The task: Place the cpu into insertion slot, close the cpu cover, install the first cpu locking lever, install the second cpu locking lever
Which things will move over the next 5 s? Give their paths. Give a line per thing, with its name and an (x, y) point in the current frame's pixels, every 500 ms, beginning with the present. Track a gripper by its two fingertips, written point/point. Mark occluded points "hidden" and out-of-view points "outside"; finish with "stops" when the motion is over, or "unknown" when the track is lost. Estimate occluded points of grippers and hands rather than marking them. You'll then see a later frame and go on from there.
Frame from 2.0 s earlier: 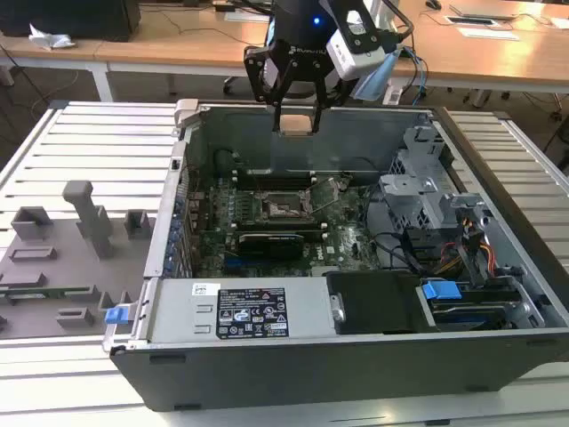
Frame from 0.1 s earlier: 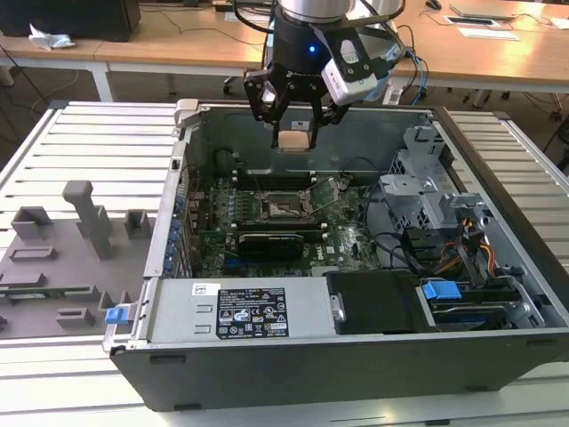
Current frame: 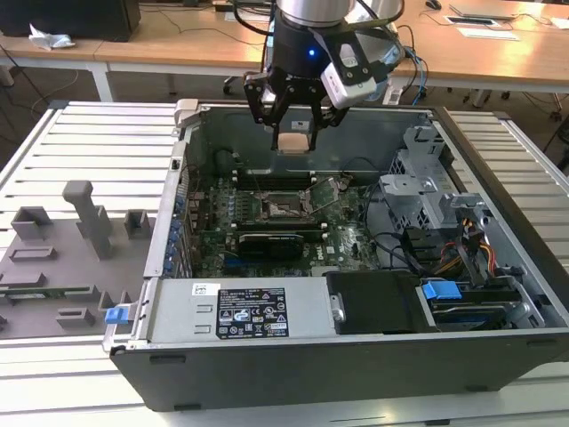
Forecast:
square silver CPU: (293, 143) (292, 150) (292, 155) (292, 159) (291, 162) (291, 164) (291, 167) (291, 168) stops
gripper: (308, 148)/(278, 147) (307, 156)/(277, 155) (307, 160)/(277, 159) (306, 164)/(277, 163) (306, 166)/(276, 166) (306, 169)/(276, 168) (307, 171)/(277, 169) (308, 174)/(279, 169) (308, 176)/(280, 169) stops

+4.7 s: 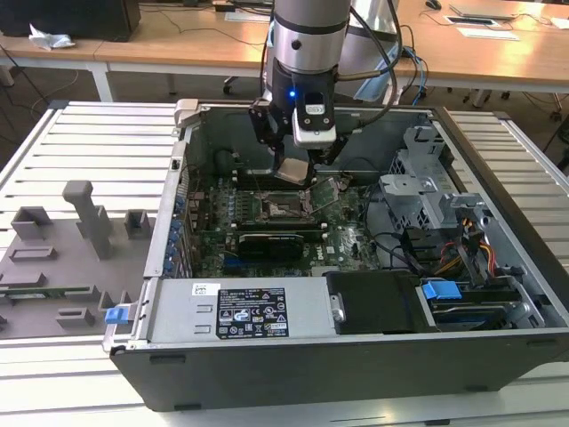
square silver CPU: (293, 171) (293, 172) (293, 173) (293, 174) (293, 175) (294, 177) (295, 179) (296, 180) (298, 182) stops
gripper: (309, 179)/(282, 170) (309, 180)/(283, 170) (309, 182)/(285, 170) (309, 184)/(287, 170) (309, 186)/(289, 171) (309, 188)/(291, 172) (308, 191)/(293, 173) (307, 194)/(295, 175) (306, 196)/(297, 176) stops

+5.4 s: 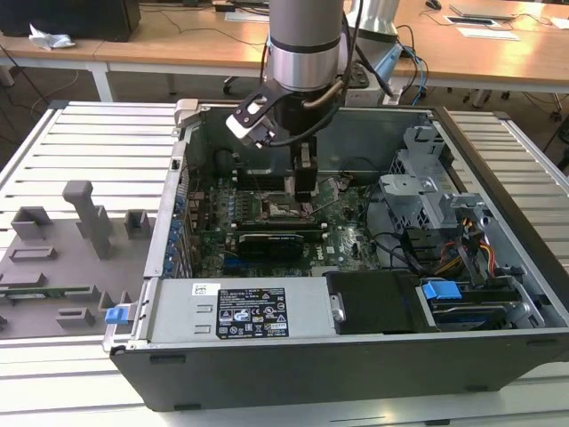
square silver CPU: (300, 187) (299, 190) (298, 193) (296, 195) (295, 196) (294, 197) (291, 197) (288, 197) (285, 199) stops
gripper: (303, 201)/(301, 181) (301, 205)/(299, 185) (300, 206)/(297, 187) (297, 205)/(294, 186) (295, 208)/(292, 189) (294, 211)/(291, 192) (292, 209)/(289, 190) (288, 210)/(286, 192) (286, 213)/(284, 195) stops

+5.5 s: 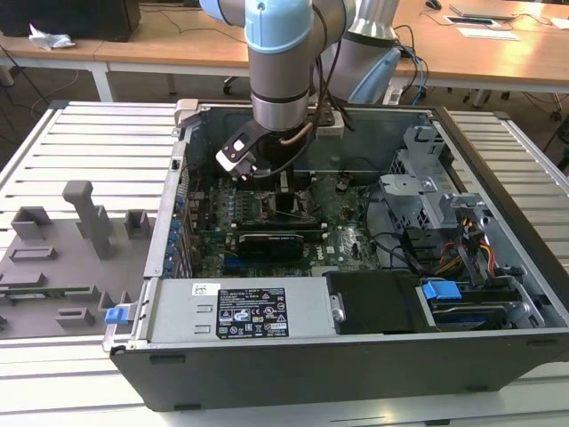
gripper: (285, 217)/(283, 199) (285, 217)/(283, 199) (285, 217)/(284, 199) (285, 217)/(284, 199) (286, 218)/(284, 197) (286, 218)/(284, 197) (286, 217)/(284, 195) (286, 215)/(284, 193) (285, 211)/(284, 199) (285, 205)/(285, 205) (285, 205)/(285, 205)

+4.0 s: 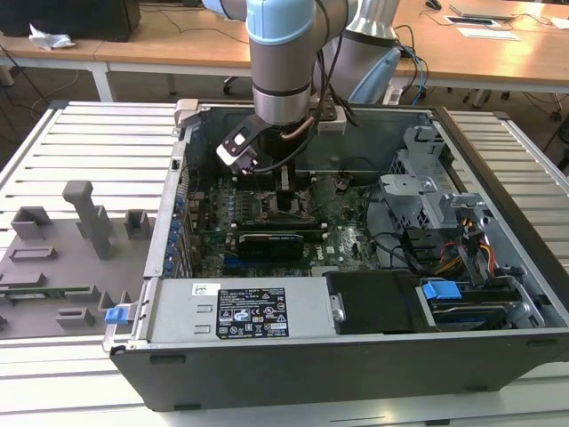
gripper: (285, 211)/(284, 199) (285, 205)/(285, 205) (285, 205)/(285, 205) (285, 205)/(285, 205) (285, 206)/(285, 205) (285, 207)/(285, 207) (285, 206)/(285, 205) (286, 197)/(286, 197) (286, 190)/(286, 190) stops

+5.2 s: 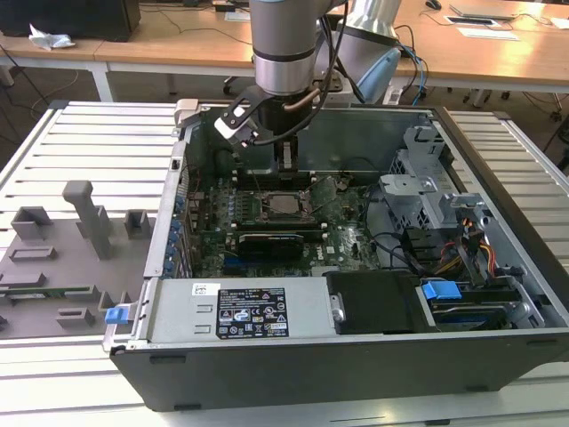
gripper: (287, 188)/(287, 188) (287, 187)/(287, 186) (287, 183)/(287, 183) (293, 183)/(293, 183) (302, 183)/(302, 183) (317, 183)/(317, 183) (331, 183)/(331, 183) (345, 183)/(345, 183) (347, 187)/(347, 187) stops

